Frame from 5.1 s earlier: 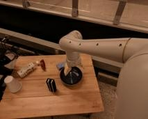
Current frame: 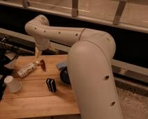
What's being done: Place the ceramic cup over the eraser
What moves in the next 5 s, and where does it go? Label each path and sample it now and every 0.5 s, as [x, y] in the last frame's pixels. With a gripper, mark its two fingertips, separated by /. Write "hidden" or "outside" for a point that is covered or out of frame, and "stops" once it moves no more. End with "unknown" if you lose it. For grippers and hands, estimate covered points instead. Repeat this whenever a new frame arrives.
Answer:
robot's right gripper: [38, 58]/[53, 51] [37, 59]/[52, 52] [33, 60]/[48, 52] [17, 66]/[33, 57] [11, 72]/[27, 62] [13, 71]/[28, 60] [12, 71]/[27, 61] [5, 74]/[20, 62] [2, 77]/[16, 65] [1, 79]/[14, 65] outside/[12, 67]

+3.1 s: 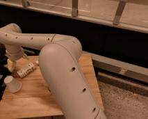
robot's right gripper: [11, 72]/[26, 61] [3, 75]/[18, 63] [2, 77]/[16, 65] [1, 79]/[14, 65] outside/[12, 67] [2, 84]/[14, 71] [3, 84]/[12, 74] [5, 80]/[8, 77] [2, 83]/[9, 74] outside/[11, 72] [2, 88]/[12, 75]

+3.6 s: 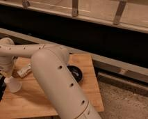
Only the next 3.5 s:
robot's right gripper: [6, 80]/[9, 77] [1, 84]/[9, 73] outside/[11, 72] [3, 89]/[13, 76] [4, 92]/[13, 80] [6, 88]/[10, 82] [7, 83]/[8, 83] [8, 82]/[8, 81]

